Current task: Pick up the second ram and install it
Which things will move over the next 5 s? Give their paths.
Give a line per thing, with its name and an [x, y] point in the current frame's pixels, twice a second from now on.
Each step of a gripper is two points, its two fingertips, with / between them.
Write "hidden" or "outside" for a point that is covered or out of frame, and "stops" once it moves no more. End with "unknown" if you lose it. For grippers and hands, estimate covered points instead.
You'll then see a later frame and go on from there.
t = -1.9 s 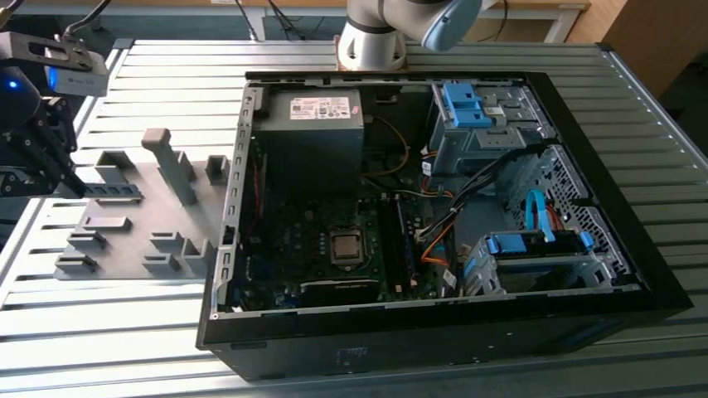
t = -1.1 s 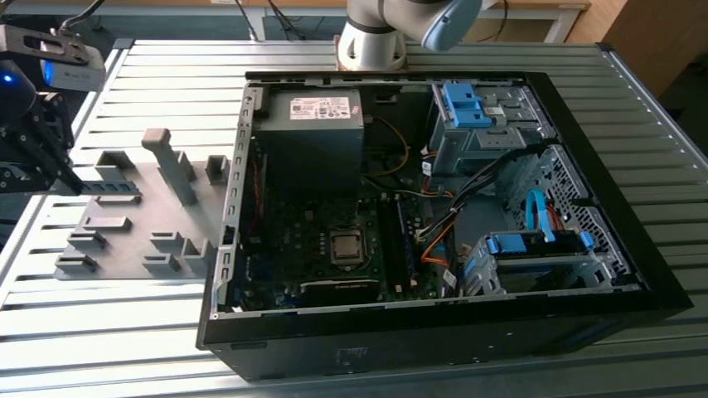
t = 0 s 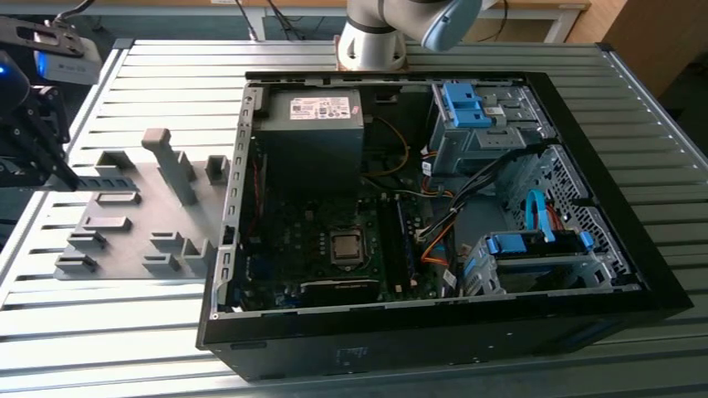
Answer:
green RAM stick: [72, 184] [70, 181] [68, 178] [67, 177] [65, 175] [65, 174] [64, 173] [61, 171] [59, 167] [56, 164] [53, 161]
gripper: [72, 185]/[71, 188] [70, 183]/[69, 186] [69, 181]/[67, 184] [67, 179]/[65, 183] [65, 177]/[63, 180] [64, 177]/[63, 180] [64, 177]/[63, 180] [62, 174]/[60, 177] [59, 171]/[57, 174] [56, 167]/[54, 170] [53, 164]/[51, 167]

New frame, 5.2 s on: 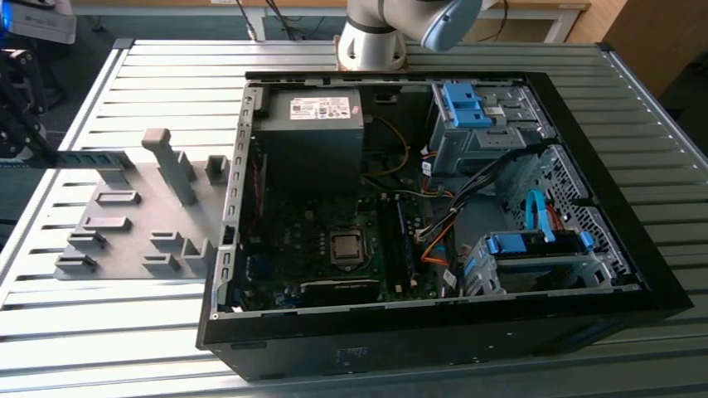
green RAM stick: [52, 160] [52, 160] [52, 159] [51, 158] [47, 154] [43, 150] [40, 147] [37, 143] [35, 140] stops
gripper: [52, 163]/[50, 166] [51, 162]/[49, 165] [52, 162]/[50, 165] [53, 162]/[51, 165] [49, 158]/[48, 162] [44, 152]/[42, 156] [39, 147]/[37, 150] stops

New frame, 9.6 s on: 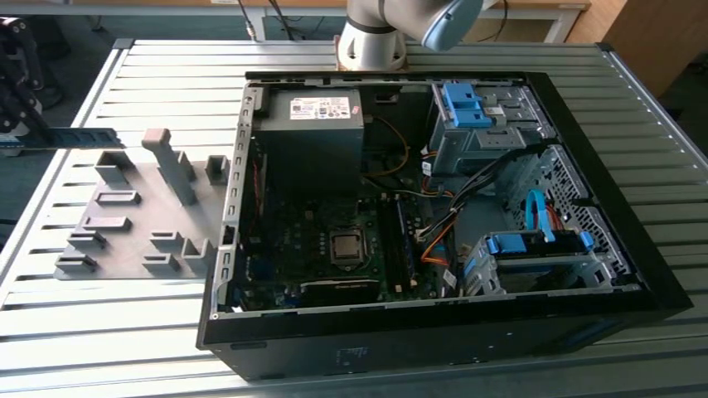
green RAM stick: [46, 138] [48, 138] [50, 138] [52, 138] [54, 138] [55, 138] [56, 138] [57, 138] stops
gripper: [49, 143]/[47, 146] [51, 143]/[49, 146] [53, 143]/[51, 146] [54, 143]/[53, 146] [56, 143]/[54, 146] [58, 142]/[56, 146] [59, 142]/[57, 146] [60, 142]/[58, 146] stops

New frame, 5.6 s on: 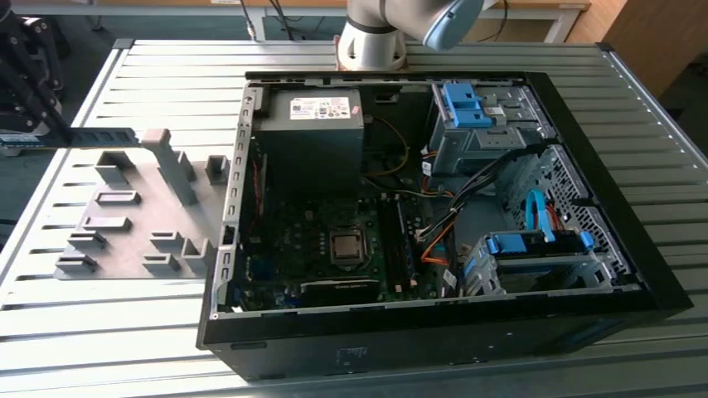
green RAM stick: [65, 137] [67, 137] [68, 137] [70, 137] [71, 137] [73, 137] [74, 137] [77, 137] stops
gripper: [68, 142]/[66, 146] [69, 142]/[68, 146] [71, 142]/[69, 146] [72, 142]/[70, 146] [73, 142]/[72, 146] [75, 142]/[74, 146] [77, 142]/[76, 145] [80, 142]/[78, 145] stops

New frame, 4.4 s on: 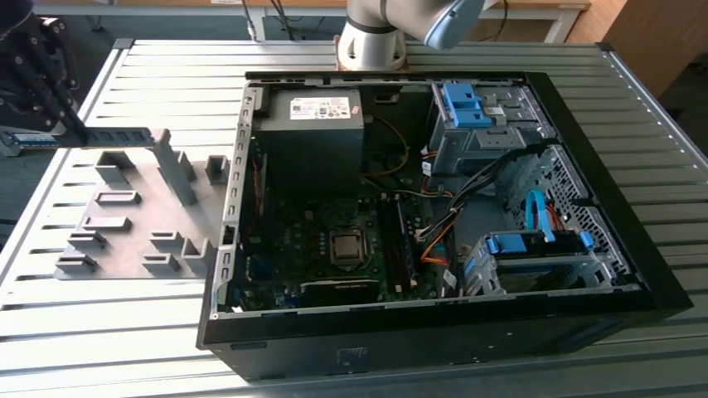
green RAM stick: [81, 137] [82, 137] [84, 137] [85, 137] [86, 137] [87, 137] [88, 137] [89, 137] [92, 137] stops
gripper: [83, 142]/[82, 145] [85, 142]/[83, 145] [86, 142]/[84, 145] [87, 142]/[86, 145] [88, 142]/[86, 145] [89, 142]/[87, 145] [90, 142]/[88, 145] [91, 142]/[89, 145] [94, 142]/[92, 145] [97, 142]/[95, 145] [100, 142]/[98, 145]

